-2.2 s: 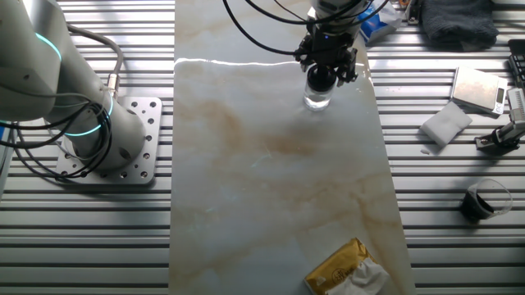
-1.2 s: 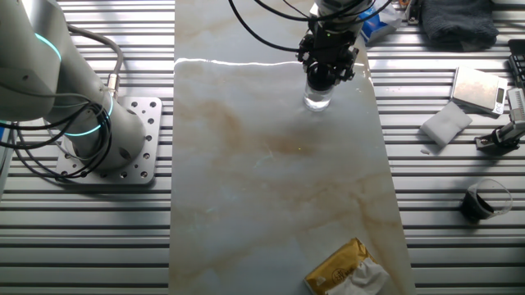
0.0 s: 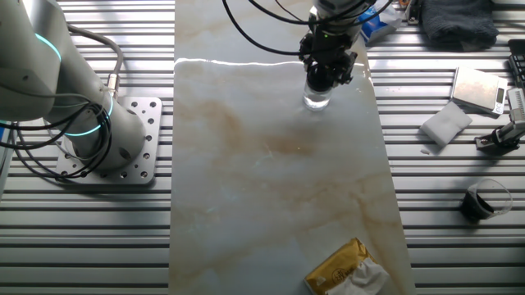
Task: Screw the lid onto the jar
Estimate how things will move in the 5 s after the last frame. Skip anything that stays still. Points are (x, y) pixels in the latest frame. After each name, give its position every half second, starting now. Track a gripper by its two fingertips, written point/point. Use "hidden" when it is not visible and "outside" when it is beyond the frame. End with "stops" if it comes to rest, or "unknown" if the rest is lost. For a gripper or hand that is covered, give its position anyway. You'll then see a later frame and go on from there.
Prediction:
gripper: (311, 70)/(334, 84) (312, 69)/(332, 85) (313, 68)/(331, 86) (315, 67)/(330, 87) (318, 66)/(327, 88) (320, 66)/(324, 89) (324, 66)/(320, 89) (324, 67)/(319, 90) (324, 67)/(319, 90) (324, 64)/(319, 92) (326, 55)/(322, 92)

